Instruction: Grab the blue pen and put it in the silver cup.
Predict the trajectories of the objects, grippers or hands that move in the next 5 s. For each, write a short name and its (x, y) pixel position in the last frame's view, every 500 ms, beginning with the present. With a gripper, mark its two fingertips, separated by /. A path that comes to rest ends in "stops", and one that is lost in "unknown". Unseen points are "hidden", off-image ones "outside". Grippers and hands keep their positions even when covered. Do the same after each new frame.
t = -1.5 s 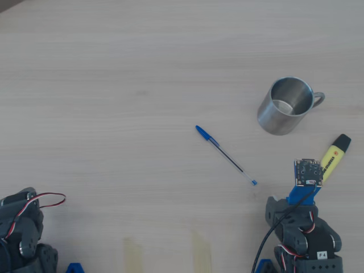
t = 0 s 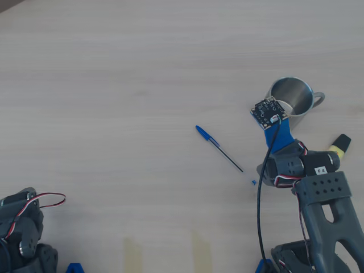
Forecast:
gripper: (263, 158)/(285, 166) (250, 143)/(273, 148) (233, 138)/(255, 141) (220, 145)/(242, 146) (213, 144)/(234, 145) (212, 150)/(232, 151) (211, 149)/(232, 150) (207, 151)/(228, 152) (208, 153)/(219, 154) (208, 153)/(211, 153) (208, 153)/(211, 153)

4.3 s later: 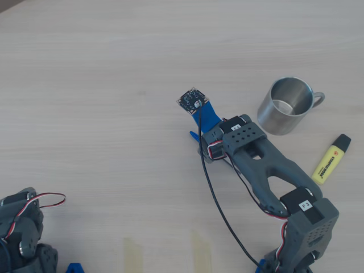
blue ballpoint pen: (221, 158) (220, 159) (220, 159) (224, 164) (226, 138) (220, 110) (221, 72) (234, 49) (261, 42) (284, 39) (304, 40)
gripper: (208, 153)/(213, 153) (208, 153)/(211, 153) (208, 152)/(211, 152) (211, 150)/(213, 150) (214, 122)/(217, 122) (213, 95)/(215, 96) (220, 61)/(222, 62) (235, 41)/(238, 41) (269, 33)/(271, 34) (304, 25)/(305, 25) (329, 21)/(330, 22)

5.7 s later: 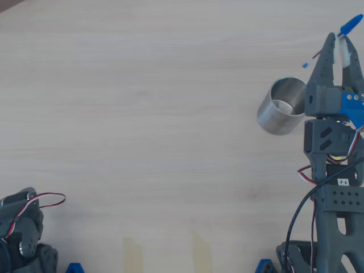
blue ballpoint pen: (333, 41) (323, 48) (313, 56) (306, 59) (300, 69) (295, 82) (293, 91) (292, 95) (291, 97) (290, 93) (288, 87)
gripper: (343, 32)/(344, 33) (332, 43)/(333, 44) (321, 47)/(322, 48) (316, 46)/(317, 47) (307, 58)/(308, 59) (302, 74)/(303, 75) (298, 83)/(300, 84) (297, 88)/(298, 89) (296, 88)/(298, 90) (296, 87)/(302, 93) (299, 79)/(312, 91)

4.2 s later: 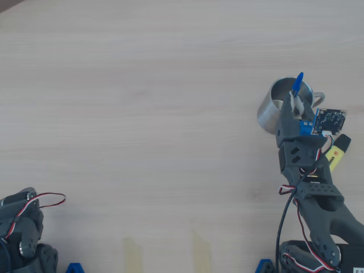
blue ballpoint pen: (291, 97) (289, 91) (288, 86) stops
gripper: (296, 88)/(298, 90) (294, 87)/(302, 94) (303, 78)/(318, 91) (296, 87)/(311, 102) (289, 83)/(304, 96) (290, 92)/(306, 107) (288, 109)/(304, 125) (291, 115)/(307, 130) (291, 124)/(307, 140) (286, 139)/(302, 157) (282, 155)/(300, 176)

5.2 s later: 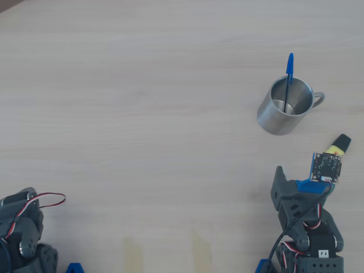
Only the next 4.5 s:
gripper: (284, 161)/(303, 182) (281, 181)/(301, 204) (281, 193)/(301, 218) (280, 195)/(301, 220) (279, 195)/(288, 205) (280, 195)/(280, 196) stops

